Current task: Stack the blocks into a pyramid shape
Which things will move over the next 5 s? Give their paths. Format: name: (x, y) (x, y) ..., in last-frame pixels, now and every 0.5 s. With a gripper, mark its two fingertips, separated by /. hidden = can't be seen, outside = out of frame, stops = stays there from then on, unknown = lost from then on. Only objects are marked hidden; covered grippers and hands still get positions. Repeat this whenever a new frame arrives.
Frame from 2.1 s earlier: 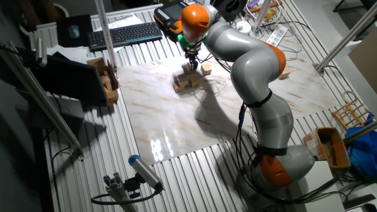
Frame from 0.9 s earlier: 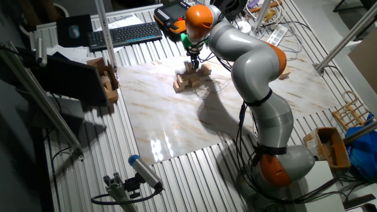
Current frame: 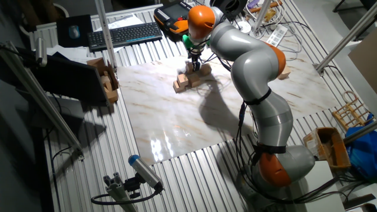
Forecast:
gripper: (189, 59)/(193, 71) (189, 61)/(193, 71) (190, 62)/(193, 71) (190, 64)/(193, 70) (190, 62)/(192, 69) (190, 59)/(193, 65) (191, 60)/(194, 66) (192, 64)/(195, 70) (192, 66)/(195, 72) stops

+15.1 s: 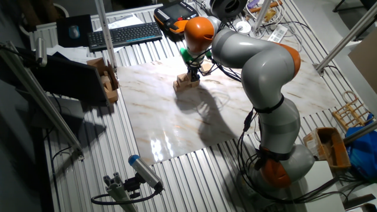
gripper: (189, 74)/(192, 81) (189, 74)/(192, 81) (190, 74)/(192, 81) (189, 73)/(193, 82) (189, 70)/(194, 82) (189, 69)/(195, 82) (191, 68)/(197, 80) (195, 65)/(202, 77) (200, 64)/(208, 76) (202, 63)/(208, 75) (203, 62)/(208, 74)

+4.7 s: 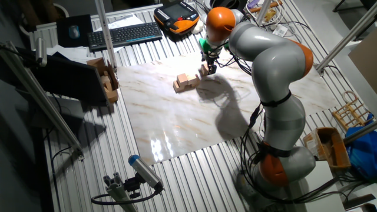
wooden cube: (206, 69) (206, 69) (206, 69) (206, 69) (206, 69) (206, 69) (206, 69) (206, 69) (204, 68) (199, 68) (196, 67)
gripper: (203, 62)/(208, 74) (204, 62)/(208, 74) (203, 62)/(208, 74) (203, 62)/(208, 74) (203, 62)/(208, 74) (203, 63)/(208, 75) (204, 64)/(209, 76) (204, 66)/(208, 75) (203, 66)/(206, 73) (198, 66)/(201, 73) (193, 65)/(196, 72)

